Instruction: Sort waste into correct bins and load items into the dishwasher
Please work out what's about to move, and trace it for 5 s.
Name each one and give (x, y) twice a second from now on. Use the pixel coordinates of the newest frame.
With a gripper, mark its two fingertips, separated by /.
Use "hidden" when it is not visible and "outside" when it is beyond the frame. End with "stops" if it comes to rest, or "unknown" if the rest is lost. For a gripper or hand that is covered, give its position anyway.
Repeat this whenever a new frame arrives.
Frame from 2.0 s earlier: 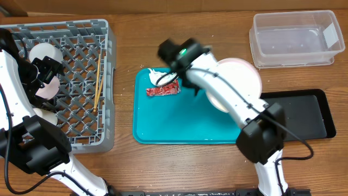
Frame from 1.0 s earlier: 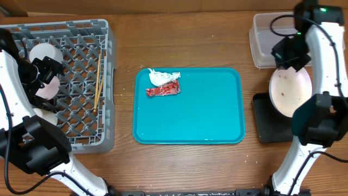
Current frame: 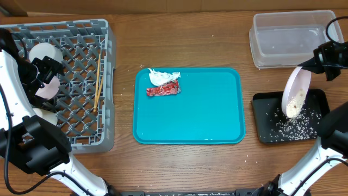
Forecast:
pale pink plate: (296, 93) (300, 90) (295, 94) (297, 91) (295, 89) (292, 91) (290, 94) (285, 94) (269, 92) (254, 89) (237, 93)
robot's right gripper: (299, 66)/(299, 66) (305, 64)/(305, 64) (304, 68)/(304, 68) (309, 68)/(309, 68) (305, 65)/(305, 65) (307, 64)/(307, 64) (299, 76)/(299, 76) (301, 73)/(301, 73) (301, 73)/(301, 73) (281, 64)/(280, 65) (220, 94)/(220, 94)

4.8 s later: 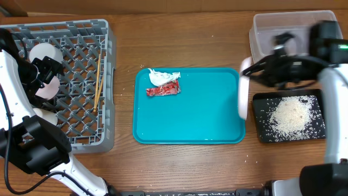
pale pink plate: (245, 88) (225, 100) (206, 111) (198, 116) (198, 116) (198, 116) (198, 116) (198, 116) (198, 116) (196, 116) (187, 94)
robot's left gripper: (48, 100)/(64, 75) (48, 100)/(64, 75) (48, 100)/(64, 75) (48, 100)/(64, 75) (48, 100)/(64, 75) (48, 98)/(64, 73) (130, 90)/(145, 77) (220, 115)/(241, 122) (218, 118)/(232, 124) (218, 124)/(221, 125) (214, 102)/(214, 102)
robot's right gripper: (238, 79)/(238, 79) (185, 107)/(185, 107) (167, 113)/(187, 113) (206, 74)/(234, 84) (304, 57)/(336, 79) (311, 59)/(344, 80) stops

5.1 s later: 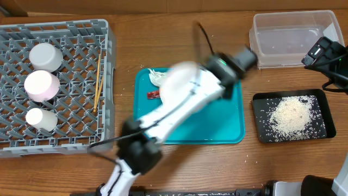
pale pink plate: (184, 87) (120, 41) (103, 39) (100, 37) (97, 35) (99, 33) (99, 45) (102, 48) stops
robot's left gripper: (209, 88)/(209, 88) (134, 34)/(134, 34) (109, 33)/(109, 33) (99, 30)/(99, 30) (99, 31)/(99, 31) (102, 30)/(102, 30) (96, 36)/(106, 32) (90, 42)/(97, 29) (23, 79)/(34, 53) (26, 120)/(40, 88) (24, 122)/(39, 90)
robot's right gripper: (310, 59)/(344, 80) (311, 59)/(344, 80) (311, 59)/(344, 80) (310, 59)/(344, 80) (311, 59)/(344, 80) (310, 59)/(344, 80) (310, 59)/(344, 80) (310, 59)/(344, 80) (310, 59)/(344, 80) (310, 59)/(344, 80) (310, 49)/(342, 71)

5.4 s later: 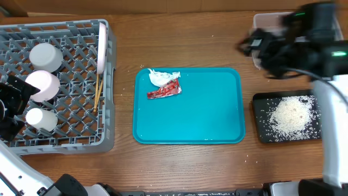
red wrapper: (165, 90) (165, 90) (165, 90) (162, 91) (178, 81) (257, 48) (286, 38) hidden (275, 48) stops
robot's right gripper: (237, 48)/(259, 62) (167, 84)/(187, 90) (164, 92)/(185, 96) (165, 87)/(184, 89) (188, 88)/(188, 88) (270, 37)/(270, 37) (298, 29)/(299, 30) (269, 33)/(285, 47) (170, 64)/(193, 64) (159, 76)/(178, 80) (168, 83)/(169, 83)

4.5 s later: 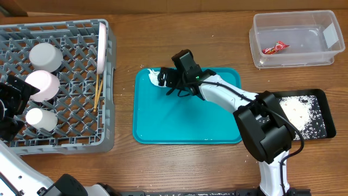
red wrapper: (275, 48) (275, 48) (275, 48) hidden hidden (284, 54) stops
crumpled white napkin: (163, 77) (167, 78) (210, 28) (256, 36) (272, 42) stops
robot's right gripper: (159, 76)/(179, 81) (165, 81)/(170, 83) (217, 36)/(217, 37) (281, 13)/(297, 33) (304, 11)/(325, 34) (313, 91)/(339, 117) (303, 115)/(330, 142) (301, 119)/(330, 146) (276, 103)/(300, 114) (262, 109)/(287, 109) (254, 109)/(280, 107)

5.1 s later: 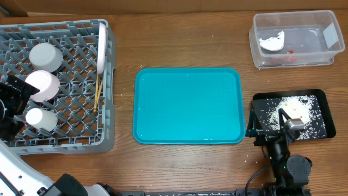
robot's left gripper: (24, 122)/(38, 90) (24, 122)/(38, 90) (24, 122)/(38, 90) (21, 127)/(38, 96) (82, 116)/(107, 104) (103, 116)/(128, 114) (105, 115)/(133, 117) (100, 114)/(130, 117) stops

